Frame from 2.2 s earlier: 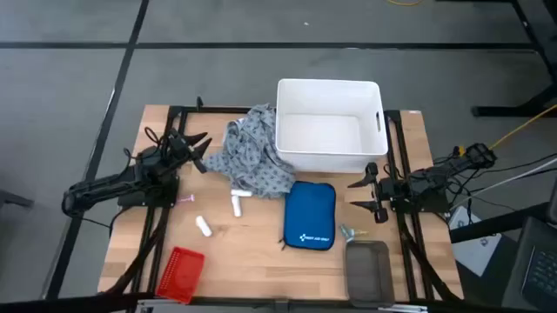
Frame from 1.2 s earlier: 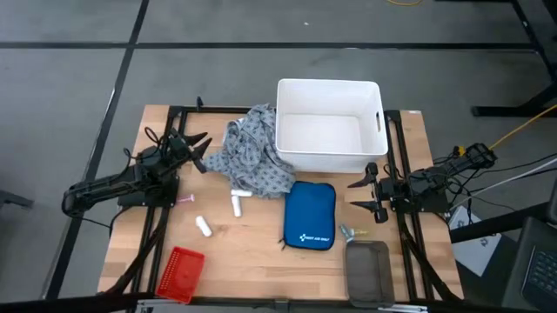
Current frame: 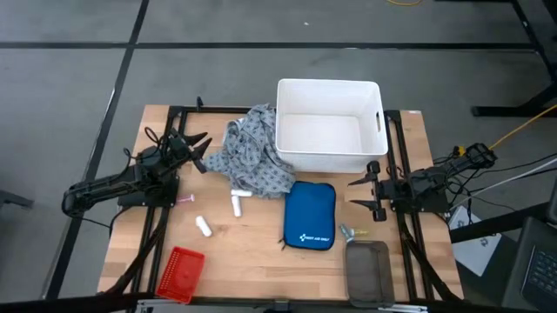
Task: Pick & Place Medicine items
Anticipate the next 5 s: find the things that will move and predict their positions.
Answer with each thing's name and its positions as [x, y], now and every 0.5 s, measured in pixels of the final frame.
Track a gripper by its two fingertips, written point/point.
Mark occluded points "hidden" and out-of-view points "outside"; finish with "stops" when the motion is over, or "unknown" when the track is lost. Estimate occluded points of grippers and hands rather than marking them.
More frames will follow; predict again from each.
robot's left gripper: [208, 135]/[212, 140] [208, 135]/[212, 140] [208, 135]/[212, 140] [208, 135]/[212, 140] [207, 133]/[211, 137] [204, 129]/[208, 133] [212, 140]/[214, 147] [221, 156]/[222, 167] [223, 162]/[225, 173] [224, 170]/[226, 181] [197, 176]/[201, 186]
robot's right gripper: [350, 201]/[348, 185] [352, 202]/[350, 186] [362, 209]/[356, 193] [365, 197]/[361, 180] stops

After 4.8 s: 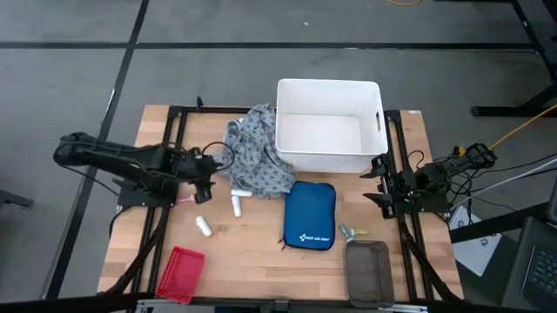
small pink razor: [185, 199] [185, 199] hidden hidden hidden hidden hidden hidden hidden hidden [194, 241]
robot's left gripper: [212, 172]/[215, 183] [193, 188]/[196, 198] [187, 192]/[190, 203] [190, 188]/[193, 199] [191, 191]/[194, 202] [190, 192]/[193, 203] [192, 192]/[196, 201] [193, 195]/[195, 199] [203, 194]/[204, 199] [208, 212]/[208, 216] [200, 241]/[200, 244]

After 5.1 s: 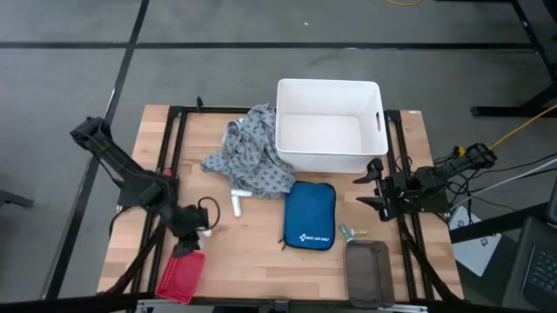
small pink razor: [194, 241] hidden hidden hidden hidden [187, 260] stops
robot's left gripper: [199, 244]/[199, 248] [193, 264]/[194, 268] [190, 255]/[192, 263] [201, 253]/[201, 263] [226, 220]/[227, 231] [243, 205]/[244, 216] [251, 202]/[252, 213] [259, 194]/[259, 205] stops
robot's right gripper: [356, 199]/[353, 183] [356, 199]/[352, 184] [356, 199]/[352, 184] [356, 199]/[352, 184] [356, 199]/[352, 184] [360, 191]/[358, 175] [361, 191]/[359, 174] [359, 186]/[359, 169] stops

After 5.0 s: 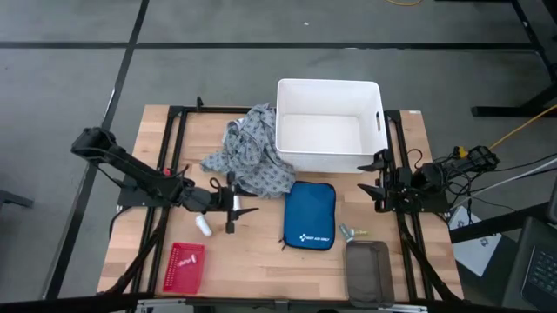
robot's left gripper: [259, 195]/[259, 207] [264, 191]/[264, 202] [271, 191]/[271, 201] [274, 191]/[274, 202] [273, 194]/[273, 205] stops
robot's right gripper: [358, 184]/[358, 168] [355, 181]/[356, 165] [348, 179]/[349, 165] [335, 181]/[338, 166] [329, 190]/[330, 175] [332, 201]/[330, 186] [332, 209]/[329, 194] [330, 208]/[331, 194] [332, 217]/[338, 206] [337, 229]/[344, 219] [340, 230]/[348, 220]

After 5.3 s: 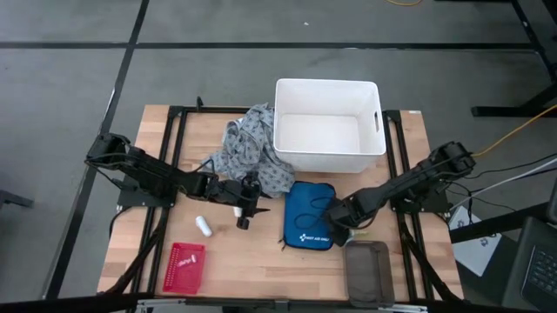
small teal and grey tube: [347, 232] [348, 232] [349, 232] [348, 230] [347, 228] hidden hidden hidden hidden [271, 186] [269, 187]
robot's left gripper: [272, 197]/[271, 208] [272, 197]/[271, 208] [272, 198]/[270, 209] [272, 198]/[270, 209] [272, 200]/[270, 210] [277, 204]/[274, 214] [281, 192]/[280, 203] [284, 184]/[282, 195] [284, 187]/[282, 198] stops
robot's right gripper: [339, 232]/[346, 222] [339, 231]/[343, 226] [339, 230]/[342, 225] [338, 227]/[341, 223] [332, 218]/[336, 213] [307, 197]/[310, 191] [283, 190]/[285, 183] [277, 189]/[278, 183] [272, 187]/[274, 180] [268, 190]/[269, 183] [267, 191]/[268, 184]

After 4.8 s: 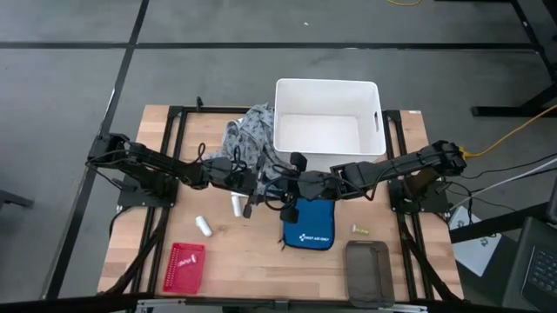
small teal and grey tube: [269, 187] [269, 187] [248, 206] [227, 225] [205, 246] [190, 262] [190, 267] [194, 270] [198, 274] stops
robot's left gripper: [284, 187]/[282, 196] [283, 190]/[282, 196] [279, 192]/[278, 197] [237, 218]/[236, 222] [208, 254]/[208, 258] [185, 274]/[186, 278] [181, 271]/[184, 281] [200, 258]/[201, 269] [238, 227]/[238, 242] [253, 215]/[254, 230] [263, 214]/[264, 228]
robot's right gripper: [267, 190]/[268, 183] [267, 191]/[268, 183] [280, 183]/[285, 167] [292, 180]/[296, 164] [292, 183]/[295, 167] [291, 187]/[294, 171] [291, 188]/[294, 172] [291, 191]/[293, 174] [288, 186]/[290, 169] [289, 186]/[292, 169] [278, 208]/[277, 192]

